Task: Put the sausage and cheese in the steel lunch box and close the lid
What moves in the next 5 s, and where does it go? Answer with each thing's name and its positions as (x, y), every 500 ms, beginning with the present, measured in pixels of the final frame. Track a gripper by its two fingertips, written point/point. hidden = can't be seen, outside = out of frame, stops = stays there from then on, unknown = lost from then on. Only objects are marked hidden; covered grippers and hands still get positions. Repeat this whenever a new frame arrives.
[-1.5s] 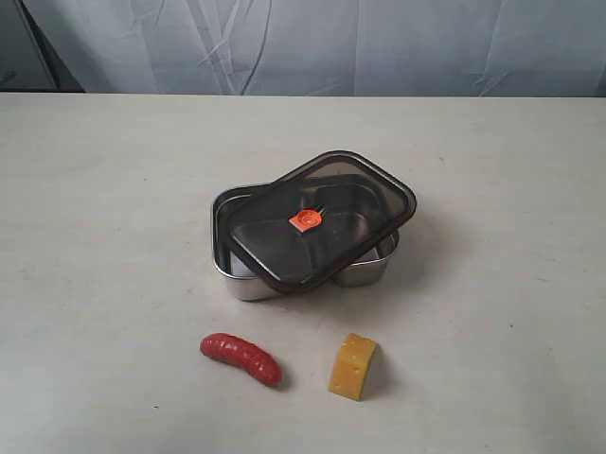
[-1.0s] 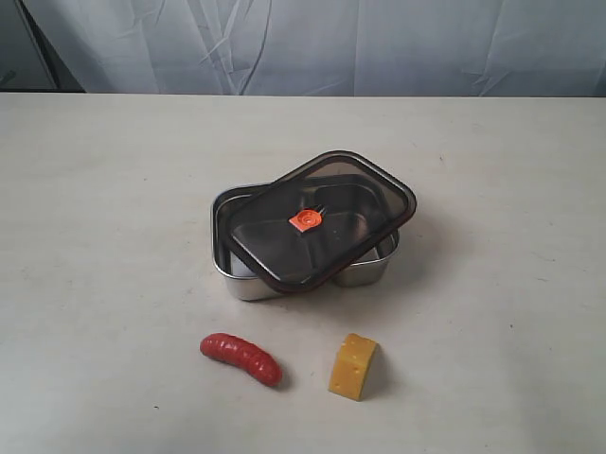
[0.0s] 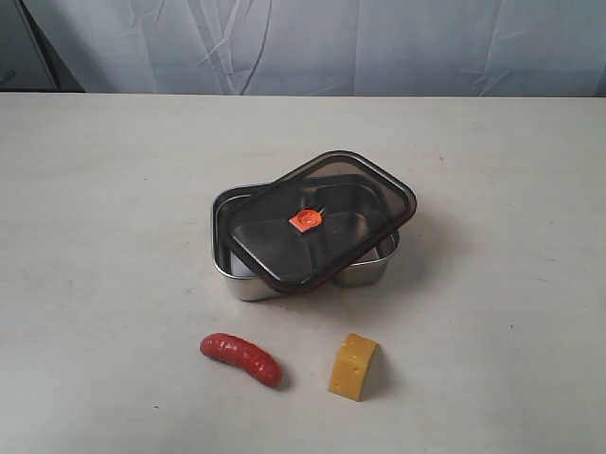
dark translucent lid with orange valve: (317, 221) (317, 221) (317, 221) (317, 221) (313, 221) (304, 220) (304, 220) (304, 220) (302, 220) (313, 198) (351, 146)
robot's right gripper: outside (467, 212)/(467, 212) (411, 133)/(411, 133) (444, 173)/(444, 173) (397, 176)/(415, 206) (395, 205)/(395, 205) (400, 187)/(400, 187) (367, 189)/(397, 206) (383, 197)/(394, 202) (394, 143)/(401, 146) (417, 66)/(422, 68)

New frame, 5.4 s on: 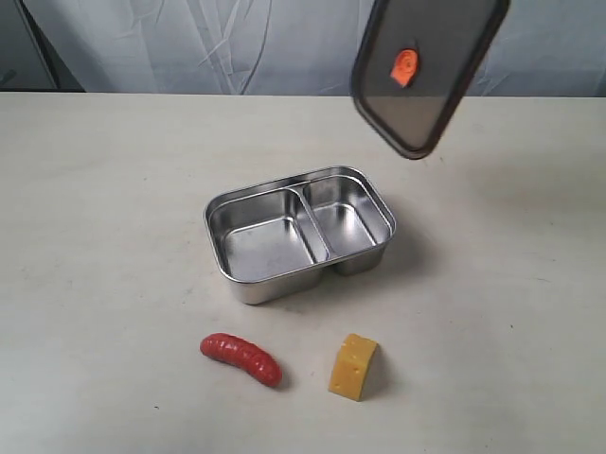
dark translucent lid with orange valve: (431, 49) (576, 184) (541, 252) (527, 273) (552, 281) (595, 283) stops
red sausage: (242, 357) (242, 357) (242, 357) (242, 357) (242, 357) (242, 357) (242, 357) (245, 353) (175, 256) (252, 205) (252, 257)
robot's right gripper: outside (571, 106)/(577, 100) (460, 280)/(461, 279) (398, 298)/(444, 277) (394, 340)/(435, 313) (435, 302)/(484, 279) (262, 333)/(301, 291) (247, 376)/(279, 334) (191, 299)/(217, 273) (252, 231)/(276, 217) (243, 270)/(282, 253)

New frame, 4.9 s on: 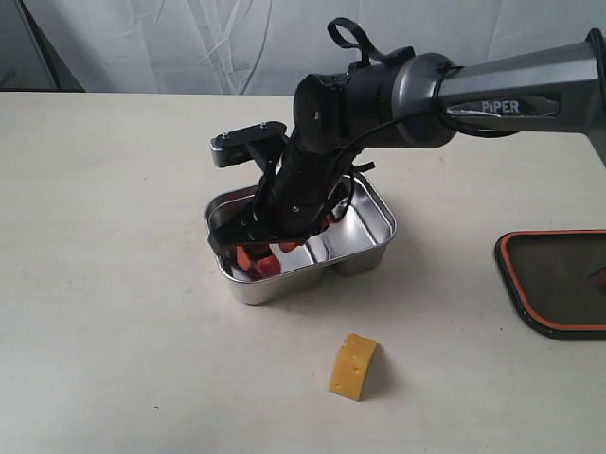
yellow cheese wedge: (353, 366) (353, 366) (353, 366) (353, 366) (353, 366) (352, 367) (365, 345) (370, 224) (363, 193) (353, 221) (350, 234)
robot's right gripper: (242, 263)/(281, 245) (221, 254)/(222, 254) (251, 181)/(251, 181) (369, 239)/(370, 239) (311, 366)/(361, 353) (320, 369)/(373, 362) (342, 380)/(379, 368) (345, 194)/(382, 181) (338, 227)/(369, 214) (372, 189)/(378, 186) (396, 222)/(396, 222)

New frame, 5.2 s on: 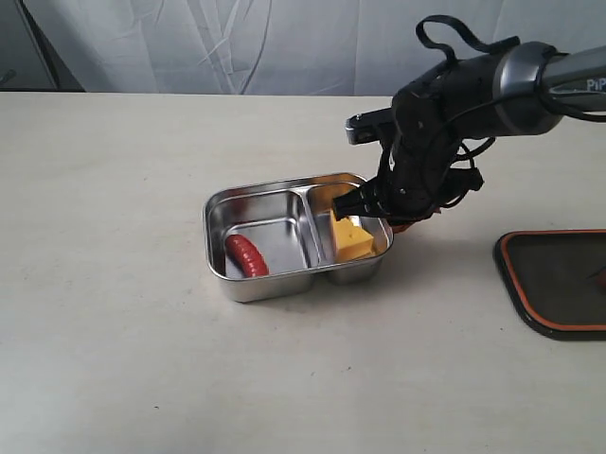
dark translucent lid with orange valve: (599, 283) (599, 283) (599, 283) (599, 283) (599, 283) (600, 282) (603, 280) (601, 280) (603, 282) (567, 211) (473, 157)
robot's right gripper: (392, 226)/(392, 226) (410, 219)/(410, 219) (433, 163)/(433, 163) (488, 238)/(488, 238) (540, 287)/(540, 287) (534, 324)/(541, 324) (519, 334)/(575, 333) (517, 322)/(563, 315) (521, 312)/(535, 311) (466, 187)/(479, 190) (365, 95)/(372, 105)

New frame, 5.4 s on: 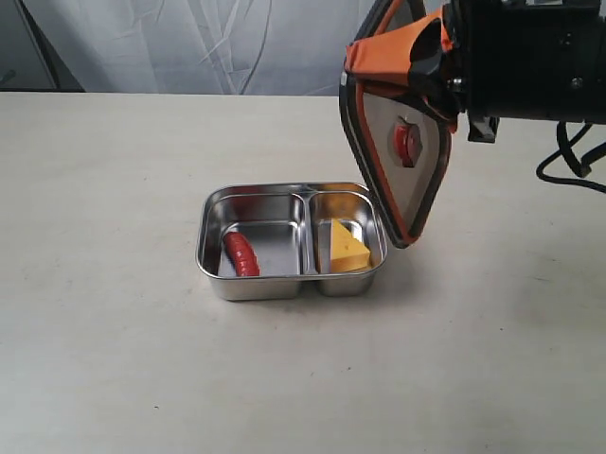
dark translucent lid with orange valve: (398, 113) (315, 96) (253, 101) (235, 108) (227, 116) (220, 122) (212, 129) (207, 137) (203, 145) (201, 152) (205, 144)
robot's left gripper: outside (181, 122)/(204, 147) (185, 68)/(218, 95) (172, 75)/(187, 85) (147, 109)/(159, 123) (122, 94)/(134, 110) (120, 96)/(132, 112) (120, 103)/(131, 119) (120, 109)/(130, 126) (115, 113)/(125, 130) (143, 107)/(152, 125)
robot's right gripper: (349, 58)/(355, 70) (241, 28)/(252, 42) (144, 36)/(156, 46) (138, 48)/(142, 51) (203, 120)/(204, 121) (190, 119)/(232, 156) (186, 114)/(215, 147) (194, 125)/(201, 133) (221, 118)/(228, 126) (209, 114)/(234, 150) (192, 106)/(218, 150)

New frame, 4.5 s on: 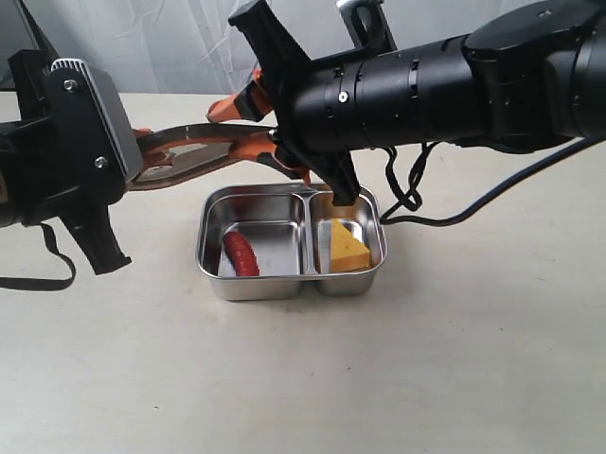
dark translucent lid with orange valve: (201, 152) (205, 144) (217, 128) (245, 94) (289, 120) (292, 157) (285, 188) (285, 189) (285, 191) (285, 195) (287, 201)
robot's left gripper: (115, 113)/(125, 130) (143, 107)/(152, 125) (146, 108)/(156, 126) (133, 90)/(172, 147) (80, 67)/(134, 100) (64, 53)/(115, 78) (132, 113)/(161, 135) (164, 123)/(174, 132) (164, 122)/(174, 132) (164, 123)/(174, 132) (178, 148)/(187, 158)
robot's right gripper: (209, 114)/(234, 150) (192, 106)/(218, 150) (209, 103)/(223, 122) (258, 90)/(268, 101) (335, 100)/(341, 110) (334, 169)/(339, 177) (337, 175)/(342, 183) (339, 185)/(345, 193) (334, 174)/(339, 184) (337, 181)/(343, 190) (346, 194)/(352, 202)

